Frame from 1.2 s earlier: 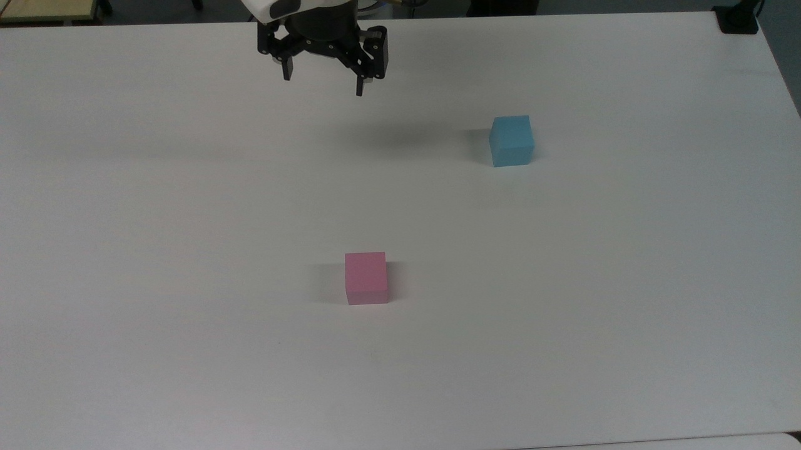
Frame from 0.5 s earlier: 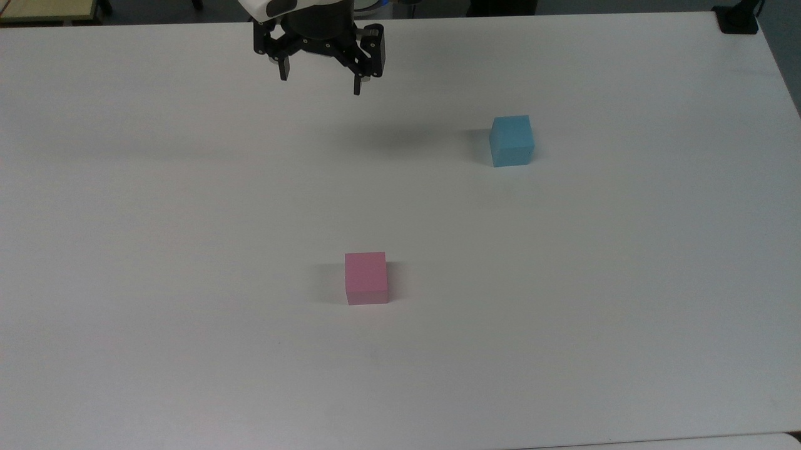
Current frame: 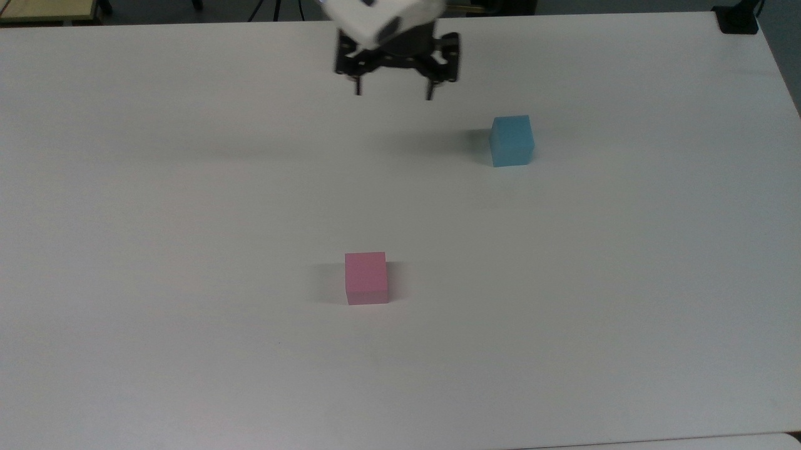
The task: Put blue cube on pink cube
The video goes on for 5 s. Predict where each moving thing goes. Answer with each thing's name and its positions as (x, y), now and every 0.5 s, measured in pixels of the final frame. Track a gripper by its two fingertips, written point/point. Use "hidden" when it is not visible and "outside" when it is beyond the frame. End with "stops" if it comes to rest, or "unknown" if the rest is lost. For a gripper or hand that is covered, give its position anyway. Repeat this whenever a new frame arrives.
blue cube: (512, 141) (512, 141) (512, 141) (513, 142) (514, 130) (496, 89) (428, 70) (344, 159) (358, 226) (369, 253) (369, 263)
gripper: (359, 91)/(423, 96) (467, 101)/(525, 102) (494, 123)/(546, 123) (490, 144)/(537, 144) (501, 144)/(531, 144) (487, 72)/(523, 72) (399, 67)/(437, 66) (324, 164)/(364, 165) (333, 231)/(372, 233) (348, 250)/(385, 252) (356, 260)/(394, 262)

